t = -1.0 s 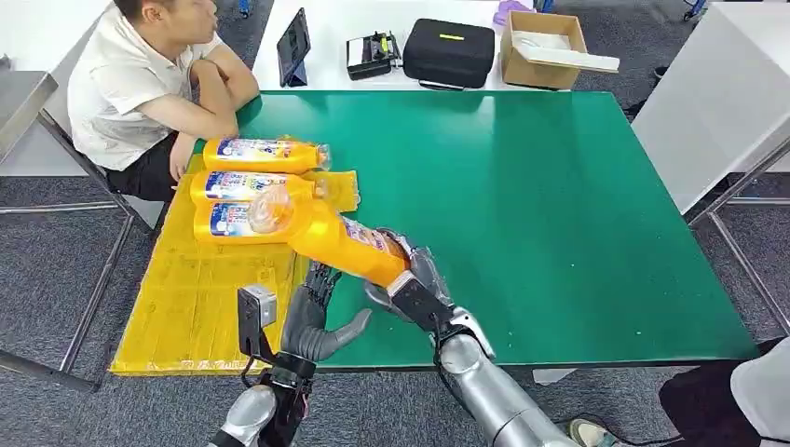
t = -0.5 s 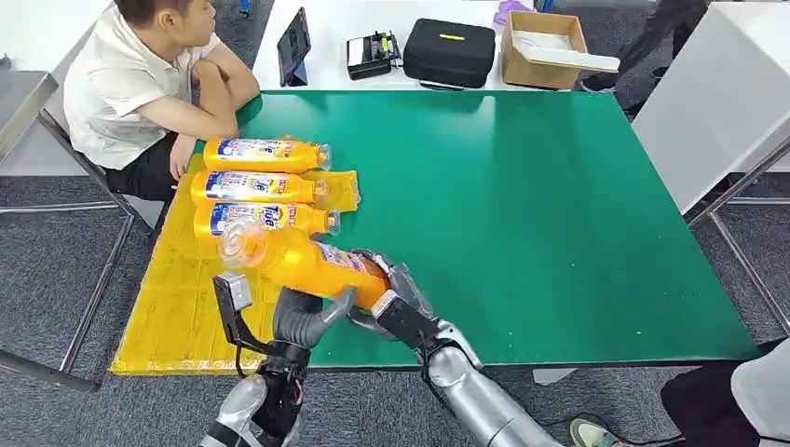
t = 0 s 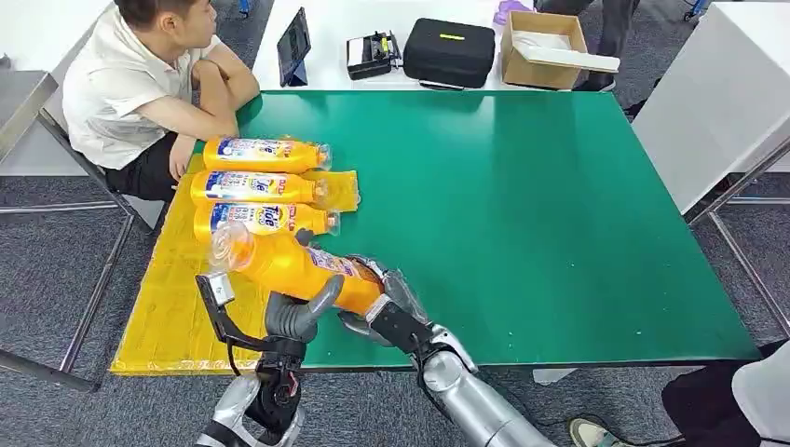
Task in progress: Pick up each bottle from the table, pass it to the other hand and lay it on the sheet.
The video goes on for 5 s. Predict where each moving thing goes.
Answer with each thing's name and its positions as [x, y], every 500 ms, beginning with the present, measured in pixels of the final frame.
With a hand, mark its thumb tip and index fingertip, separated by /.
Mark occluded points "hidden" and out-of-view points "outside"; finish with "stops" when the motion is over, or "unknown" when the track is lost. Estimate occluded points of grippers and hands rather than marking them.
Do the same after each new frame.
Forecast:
orange detergent bottle: [302, 269] [291, 261] [280, 252] [295, 258] [265, 278] [236, 288] [237, 284] [240, 276] [241, 280] [243, 292] [245, 294]
left robot hand: [339, 278]/[305, 232] [331, 268]/[292, 227] [323, 259]/[279, 222] [304, 285]/[292, 221] [274, 307]/[275, 244] [248, 315]/[253, 258] [249, 308]/[256, 260] [256, 302]/[267, 250] [254, 314]/[276, 251] [258, 332]/[281, 264] [276, 336]/[289, 265]
right robot hand: [341, 316]/[349, 257] [332, 324]/[347, 254] [323, 332]/[345, 251] [333, 334]/[364, 255] [377, 315]/[416, 248] [430, 301]/[483, 242] [441, 299]/[498, 241] [443, 297]/[501, 240] [440, 287]/[499, 231] [432, 285]/[489, 229] [430, 289]/[484, 233]

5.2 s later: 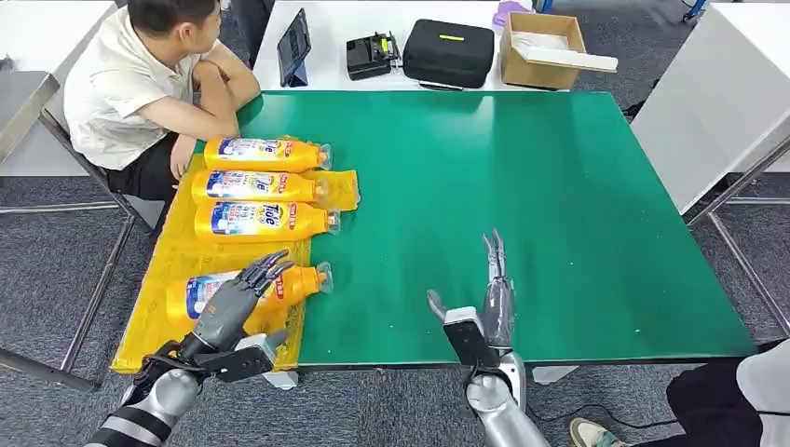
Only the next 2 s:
left robot hand: [286, 333]/[294, 262] [301, 311]/[289, 242] [308, 302]/[289, 230] [307, 308]/[270, 239] [305, 316]/[247, 252]
right robot hand: [431, 291]/[484, 235] [427, 296]/[478, 239] [426, 297]/[478, 238] [442, 297]/[488, 243] [463, 298]/[500, 249]
human hand on the right: [199, 68]/[193, 80] [206, 66]/[195, 61] [256, 63]/[266, 60] [269, 62]/[287, 59] [270, 62]/[290, 56]

